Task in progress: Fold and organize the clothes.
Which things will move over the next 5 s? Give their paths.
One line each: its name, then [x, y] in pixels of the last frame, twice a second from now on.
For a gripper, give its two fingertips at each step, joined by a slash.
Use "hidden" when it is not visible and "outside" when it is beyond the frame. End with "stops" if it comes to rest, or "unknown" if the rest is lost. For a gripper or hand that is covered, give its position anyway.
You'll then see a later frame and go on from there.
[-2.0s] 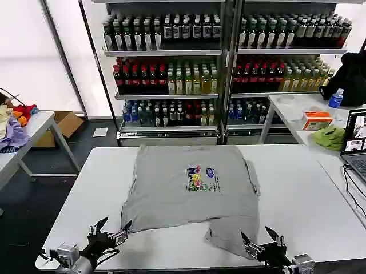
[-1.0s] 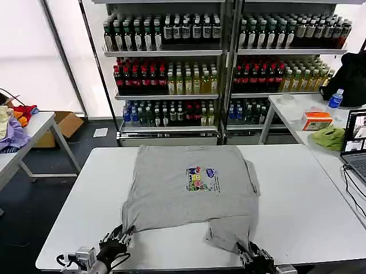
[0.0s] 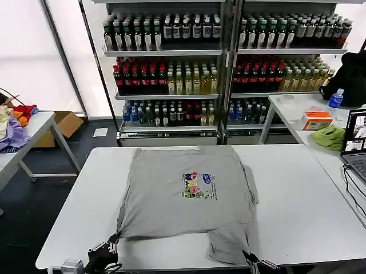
gray printed shirt: [189, 197] [184, 202] [188, 190] [186, 180] [185, 180] [185, 181] [183, 186] [180, 196] [177, 206] [176, 210] [176, 210]
robot's left gripper: [120, 234]/[120, 234] [114, 235]/[115, 235] [125, 202]/[125, 202] [112, 189]/[129, 189] [102, 191]/[121, 191] [119, 204]/[120, 204] [122, 205]/[122, 205] [122, 212]/[122, 212] [99, 236]/[119, 236] [80, 241]/[103, 241] [89, 201]/[108, 205]
robot's right gripper: [241, 254]/[241, 254] [238, 223]/[238, 223] [229, 185]/[229, 185] [211, 178]/[229, 174] [227, 189]/[246, 185] [242, 199]/[242, 199] [237, 204]/[237, 204] [234, 214]/[234, 214] [228, 237]/[248, 232] [240, 213]/[260, 209] [223, 173]/[239, 169]

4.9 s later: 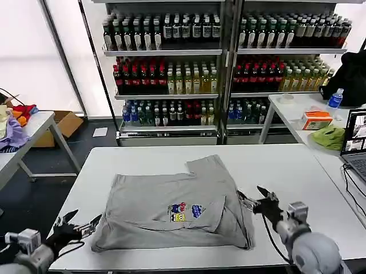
gray printed shirt: [176, 210] [176, 210] [176, 210] [176, 210] [176, 210] [175, 209] [175, 209] [176, 223] stops
robot's left gripper: [83, 208]/[103, 212] [104, 183]/[120, 188] [110, 175]/[125, 178] [122, 177]/[122, 177] [121, 180]/[121, 180] [118, 168]/[119, 168] [115, 172]/[116, 172] [102, 202]/[120, 208] [88, 199]/[109, 204] [92, 214]/[114, 211] [112, 225]/[113, 225]
robot's right gripper: [228, 178]/[245, 174] [212, 163]/[227, 159] [209, 160]/[211, 160] [209, 163]/[209, 163] [208, 164]/[208, 164] [209, 155]/[209, 155] [229, 165]/[229, 165] [229, 202]/[248, 200] [249, 188]/[269, 185] [257, 190]/[278, 188] [257, 192]/[278, 190]

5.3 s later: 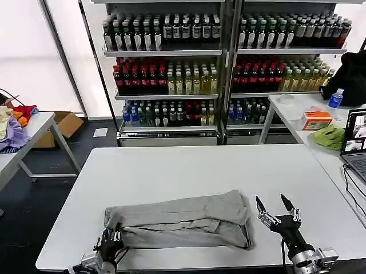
gray printed shirt: [177, 223] [171, 223] [139, 220] [130, 219] [145, 220] stops
robot's left gripper: [117, 227]/[117, 227] [113, 221]/[113, 221] [68, 202]/[69, 202] [67, 181]/[68, 181] [135, 198]/[136, 198] [155, 213]/[173, 217] [129, 196]/[148, 195] [91, 199]/[110, 194] [110, 215]/[126, 211] [125, 219]/[126, 219] [127, 212]/[127, 212]
robot's right gripper: [256, 196]/[278, 194] [262, 193]/[284, 192] [266, 191]/[289, 189] [270, 189]/[293, 187] [270, 189]/[293, 187] [265, 188]/[288, 186] [258, 189]/[280, 187] [257, 191]/[278, 189] [258, 190]/[280, 187] stops

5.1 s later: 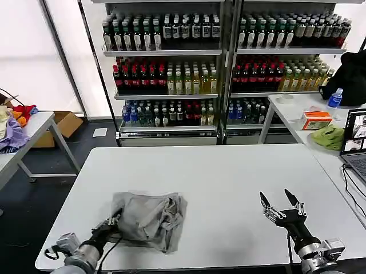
gray printed shirt: [146, 220] [79, 211] [101, 207] [145, 214] [149, 215] [149, 215] [168, 215] [197, 215] [197, 215] [198, 215] [202, 218]
robot's left gripper: [121, 210]/[121, 210] [54, 195]/[54, 195] [113, 195]/[113, 195] [166, 205]/[183, 202] [147, 187]/[163, 185] [100, 174]/[119, 171] [86, 173]/[106, 169] [87, 174]/[106, 170] [90, 171]/[110, 168] [93, 177]/[112, 173] [100, 179]/[119, 176]
robot's right gripper: [260, 190]/[282, 187] [257, 188]/[279, 186] [260, 189]/[281, 187] [246, 193]/[267, 191] [187, 206]/[205, 202] [173, 221]/[173, 221] [202, 210]/[202, 210] [222, 211]/[240, 203] [227, 204]/[245, 196] [196, 205]/[213, 198] [209, 214]/[228, 207]

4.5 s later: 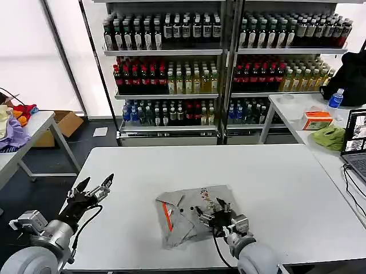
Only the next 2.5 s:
robot's left gripper: [93, 177]/[112, 173] [100, 179]/[119, 176] [102, 181]/[122, 178] [105, 184]/[124, 181] [106, 192]/[125, 189] [103, 200]/[124, 199]
robot's right gripper: [196, 205]/[213, 198] [209, 214]/[228, 207] [213, 234]/[232, 227] [240, 205]/[262, 201] [279, 185]/[303, 184] [291, 187]/[315, 187]

